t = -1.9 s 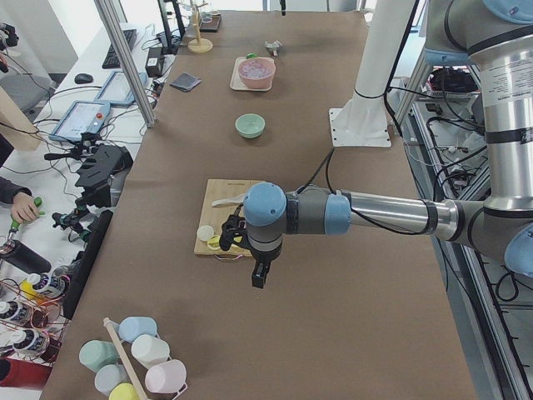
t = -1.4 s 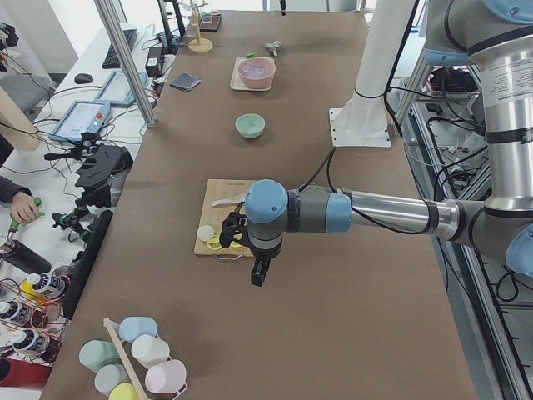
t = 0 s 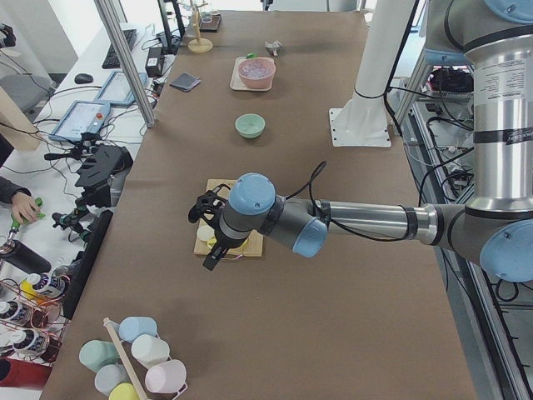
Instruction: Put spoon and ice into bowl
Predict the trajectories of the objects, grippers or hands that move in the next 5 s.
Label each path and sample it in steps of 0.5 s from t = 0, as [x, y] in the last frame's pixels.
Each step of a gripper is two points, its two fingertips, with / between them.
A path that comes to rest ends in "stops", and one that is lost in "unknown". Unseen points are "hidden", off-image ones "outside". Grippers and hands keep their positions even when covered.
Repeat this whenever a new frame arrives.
white spoon: hidden hidden hidden [231, 201] [231, 201] [231, 200] [231, 195] [231, 189] [232, 177] [235, 154] [241, 127]
robot's left gripper: [211, 263]/[229, 239] [210, 249]/[226, 224] [218, 228]/[227, 201] [219, 213]/[224, 190] [220, 207]/[222, 187] [224, 208]/[225, 191] [225, 206]/[226, 199] [226, 197]/[226, 194] [226, 183]/[226, 179] [231, 153]/[230, 149] [238, 129]/[237, 126]
robot's right gripper: [265, 12]/[261, 4] [257, 21]/[254, 15] [250, 43]/[250, 36] [250, 60]/[251, 51] [252, 68]/[255, 58] stops

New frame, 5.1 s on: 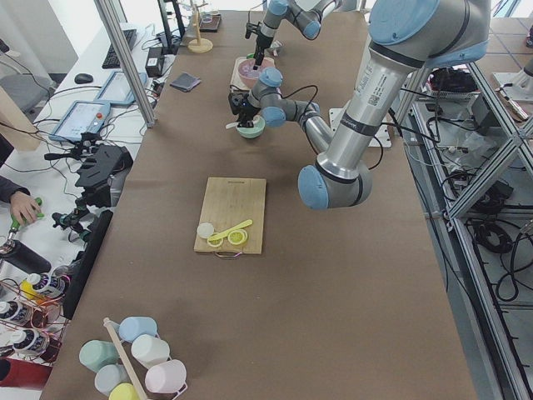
clear ice cube: [254, 69] hidden hidden hidden hidden hidden hidden hidden hidden hidden [252, 113]
robot's left gripper: [239, 128]/[238, 125] [246, 125]/[245, 122] [251, 125]/[249, 112] [243, 143]/[246, 126] [237, 154]/[242, 137] [237, 154]/[242, 137] [237, 154]/[241, 138] [237, 154]/[242, 137] [228, 160]/[236, 143] [202, 188]/[218, 172] [201, 211]/[217, 191]
robot's right gripper: [254, 71]/[254, 60] [252, 73]/[252, 63] [252, 74]/[252, 64] [251, 76]/[251, 67] [251, 77]/[251, 70] [251, 78]/[251, 72] [252, 79]/[252, 74] [250, 76]/[250, 73] [246, 75]/[246, 73] [251, 87]/[251, 85] [251, 108]/[251, 105]

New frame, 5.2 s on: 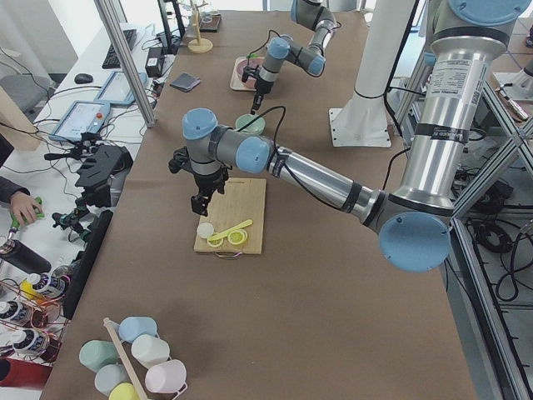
clear ice cube: [252, 113] [252, 119] [251, 124] stops
robot's left gripper: [205, 214]/[220, 194] [213, 225]/[228, 204] [224, 241]/[237, 218] [243, 268]/[251, 241] [255, 288]/[263, 258] stops
robot's right gripper: [251, 114]/[251, 111] [254, 125]/[255, 120] [252, 123]/[255, 112] [244, 92]/[246, 81] [239, 55]/[237, 44] [252, 23]/[248, 14] [280, 13]/[278, 5] [287, 10]/[287, 3] stops

